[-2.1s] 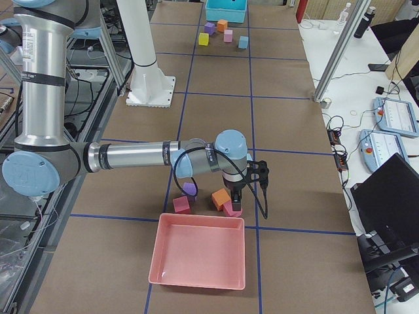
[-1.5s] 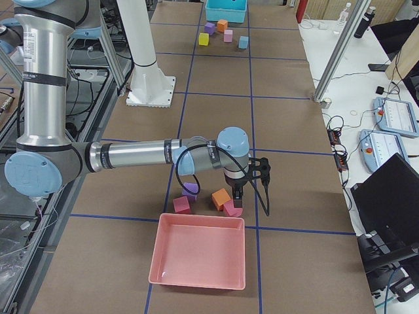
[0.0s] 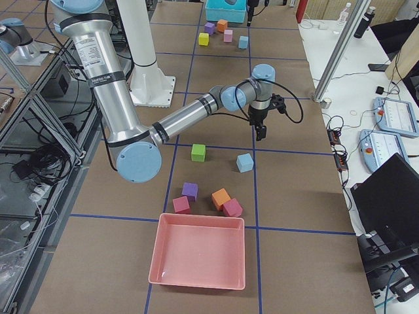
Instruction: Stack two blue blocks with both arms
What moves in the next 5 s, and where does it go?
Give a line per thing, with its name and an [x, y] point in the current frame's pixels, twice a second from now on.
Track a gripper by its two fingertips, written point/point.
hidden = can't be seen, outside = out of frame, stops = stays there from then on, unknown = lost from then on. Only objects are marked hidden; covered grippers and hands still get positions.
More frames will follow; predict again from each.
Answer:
light blue block: [245, 163] [245, 163] [245, 163] [245, 163] [245, 163] [245, 163] [247, 156] [250, 148] [253, 130] [251, 114] [248, 100]
robot's left gripper: [248, 20]/[247, 25] [250, 25]/[248, 31] [249, 28]/[247, 34] [247, 32]/[246, 38] [247, 33]/[245, 39] [246, 33]/[245, 39] [246, 33]/[245, 39] [246, 34]/[245, 40] [245, 35]/[244, 42] [243, 39]/[241, 45] [242, 41]/[242, 45]
robot's right gripper: [252, 125]/[258, 140] [249, 134]/[257, 147] [249, 143]/[257, 157] [247, 147]/[254, 161] [242, 152]/[249, 165] [239, 156]/[246, 169] [240, 160]/[245, 168] [244, 152]/[248, 160] [249, 127]/[253, 134] [247, 110]/[250, 117] [244, 95]/[245, 101]

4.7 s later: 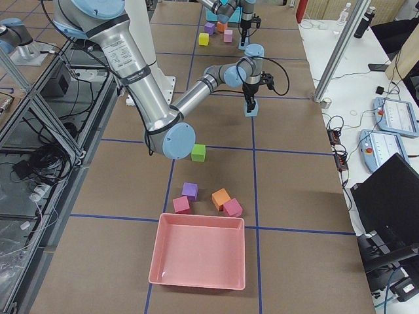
light blue block: [251, 109] [246, 96] [241, 90] [236, 89] [232, 91] stops
light blue block: [243, 43] hidden [249, 41] [249, 43] [249, 48] hidden hidden hidden hidden hidden hidden
robot's left gripper: [242, 40]/[241, 45] [243, 41]/[242, 45] [245, 38]/[245, 41] [249, 38]/[250, 42] [248, 44]/[250, 48] [244, 54]/[246, 58] [239, 65]/[240, 69] [236, 75]/[237, 79] [233, 78]/[233, 83] [232, 79]/[233, 84] [233, 74]/[233, 82]
robot's right gripper: [247, 105]/[249, 112] [243, 92]/[244, 98] [239, 84]/[239, 90] [232, 87]/[232, 92] [229, 88]/[229, 94] [234, 81]/[235, 91] [246, 85]/[247, 97] [253, 99]/[256, 111] [254, 103]/[259, 115] stops

